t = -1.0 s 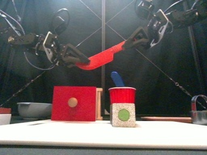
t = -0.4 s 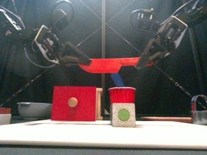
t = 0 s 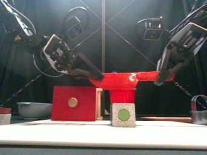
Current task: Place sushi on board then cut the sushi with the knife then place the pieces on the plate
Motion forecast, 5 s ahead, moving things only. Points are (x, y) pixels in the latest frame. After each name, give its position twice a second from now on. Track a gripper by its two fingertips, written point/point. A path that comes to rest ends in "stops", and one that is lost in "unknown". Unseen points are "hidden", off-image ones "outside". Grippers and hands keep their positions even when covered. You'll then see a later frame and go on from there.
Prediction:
red plastic knife: (128, 80) (133, 92) (132, 94) (132, 95) (132, 95) (130, 95) (129, 94) (130, 97) (130, 105) (130, 102) (130, 91)
left gripper: (103, 78)/(102, 79) (107, 90)/(105, 91) (106, 94)/(104, 94) (106, 93)/(104, 94) (105, 93)/(103, 94) (103, 94)/(102, 94) (103, 94)/(101, 94) (103, 96)/(101, 97) (102, 104)/(100, 104) (101, 103)/(99, 103) (102, 93)/(100, 93)
right gripper: (158, 84)/(156, 83) (166, 96)/(162, 95) (164, 100)/(161, 98) (165, 101)/(162, 99) (164, 100)/(161, 98) (163, 99)/(160, 97) (162, 99)/(159, 97) (163, 102)/(160, 100) (165, 111)/(161, 110) (166, 107)/(162, 105) (166, 94)/(162, 92)

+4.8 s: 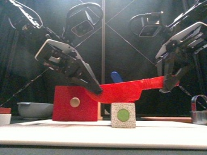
red plastic knife: (129, 90) (131, 93) (131, 97) (130, 105) (129, 99) (130, 88) (131, 88) (132, 90) (132, 92) (131, 94) (130, 91)
toy sushi roll with green centre: (123, 115) (123, 115) (122, 115) (119, 115) stops
left gripper: (102, 92)/(100, 93) (102, 94)/(100, 94) (100, 97)/(98, 97) (97, 102)/(95, 102) (97, 97)/(95, 98) (98, 88)/(96, 89) (97, 87)/(95, 88) (97, 88)/(95, 89) (96, 90)/(94, 90) (95, 94)/(93, 94) (95, 90)/(93, 91)
right gripper: (165, 93)/(161, 91) (168, 95)/(164, 93) (170, 102)/(165, 101) (168, 114)/(164, 112) (168, 106)/(164, 104) (172, 94)/(167, 91) (174, 94)/(169, 92) (175, 97)/(170, 95) (175, 100)/(170, 97) (173, 101)/(169, 98) (173, 98)/(168, 95)

